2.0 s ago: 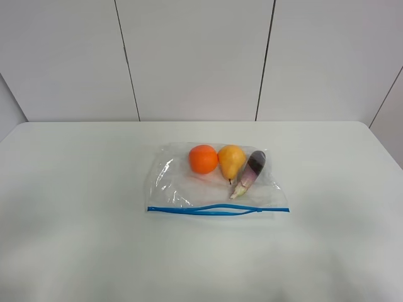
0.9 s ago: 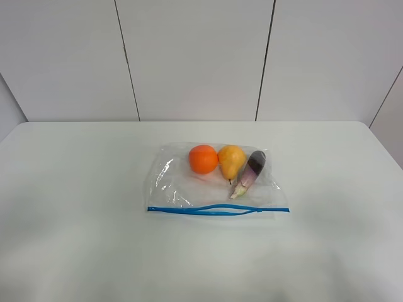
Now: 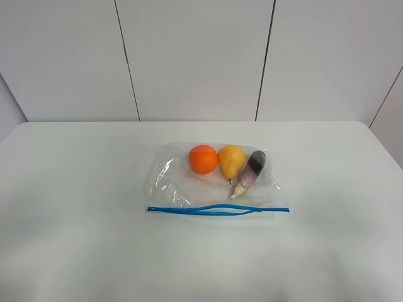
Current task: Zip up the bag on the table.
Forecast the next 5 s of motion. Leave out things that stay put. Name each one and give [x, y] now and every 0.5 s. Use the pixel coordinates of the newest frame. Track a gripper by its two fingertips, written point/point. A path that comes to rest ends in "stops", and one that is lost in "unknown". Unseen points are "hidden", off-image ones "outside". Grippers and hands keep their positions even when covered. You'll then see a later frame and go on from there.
clear zip bag with blue zipper: [215, 179] [215, 179] [215, 179] [215, 179] [215, 179] [215, 179] [215, 179] [213, 179] [209, 175] [204, 168] [201, 159]
purple eggplant: [250, 174] [250, 174] [250, 174] [250, 174] [250, 174] [250, 174] [250, 174] [250, 174] [249, 172] [246, 169] [243, 167]
right gripper: outside outside outside outside [324, 169]/[353, 179] [286, 180]/[319, 200] [270, 190]/[293, 210] [271, 200]/[278, 208] [268, 196]/[268, 200] [263, 184]/[263, 188] [262, 169]/[262, 174]

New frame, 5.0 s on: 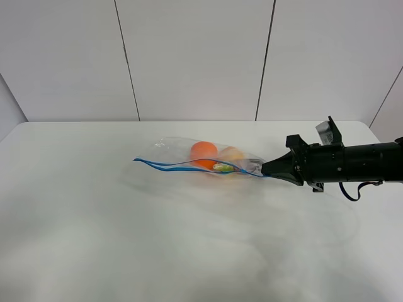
left gripper: outside outside outside [72, 130]/[73, 120] [122, 147]/[126, 139] [164, 166]/[169, 155] [201, 186]/[208, 172] [236, 205]/[246, 188] [242, 207]/[253, 193] [248, 209]/[259, 198] [246, 203]/[258, 197]

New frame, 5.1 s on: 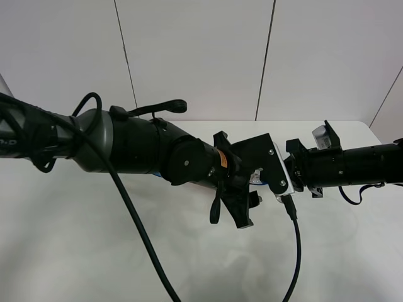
left gripper: [246, 203]/[258, 197] [245, 191]/[252, 188] [244, 185]/[248, 185] [240, 184]/[244, 183] [227, 182]/[231, 181] [208, 177]/[212, 176] [193, 171]/[197, 171] [176, 164]/[180, 163] [164, 157]/[168, 157] [155, 149]/[158, 149] [147, 145]/[150, 144]

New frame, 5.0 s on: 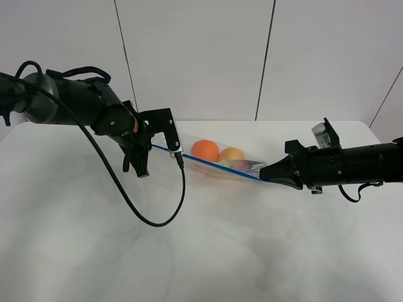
clear zip bag with blue zipper: [205, 157] [205, 157] [204, 159] [204, 161] [205, 163] stops
left gripper: [147, 145]/[150, 144] [146, 145]/[150, 143] [126, 159]/[128, 145] [109, 157]/[116, 143] [93, 151]/[107, 141] [77, 147]/[94, 137] [59, 144]/[68, 125] [32, 121]/[37, 101] outside outside outside
right gripper: [260, 171]/[260, 177] [260, 171]/[260, 178] [262, 175]/[262, 182] [264, 178]/[264, 184] [265, 180]/[265, 186] [266, 182]/[266, 188] stops

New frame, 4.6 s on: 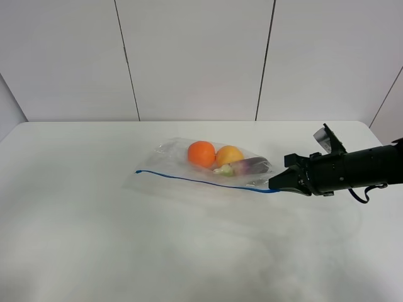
clear zip bag with blue zipper: [207, 165] [207, 165] [207, 165] [207, 168] [208, 171] [209, 176] [209, 181] [210, 187] stops
orange: [201, 154] [201, 154] [201, 154] [201, 155] [200, 156] [200, 158] [200, 160] stops
yellow pear: [230, 159] [230, 159] [230, 159] [230, 160] [229, 160] [229, 162] [229, 165] [229, 167] stops
purple eggplant: [244, 167] [244, 167] [244, 167] [244, 168] [244, 169] [244, 171] [244, 174] [244, 177] stops
right gripper: [269, 182]/[269, 187] [269, 181]/[269, 187] [269, 181]/[269, 188] [270, 182]/[271, 189] [272, 183]/[272, 190] [281, 180]/[282, 187] [295, 175]/[296, 183] [308, 170]/[309, 178] [312, 170]/[313, 179] [311, 174]/[310, 183] [309, 177]/[308, 186]

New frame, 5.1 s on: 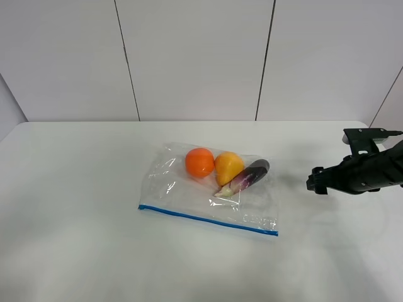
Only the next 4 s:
right gripper: [309, 177]/[307, 187] [321, 171]/[319, 181] [345, 158]/[344, 167] [361, 148]/[362, 157] outside outside outside outside outside

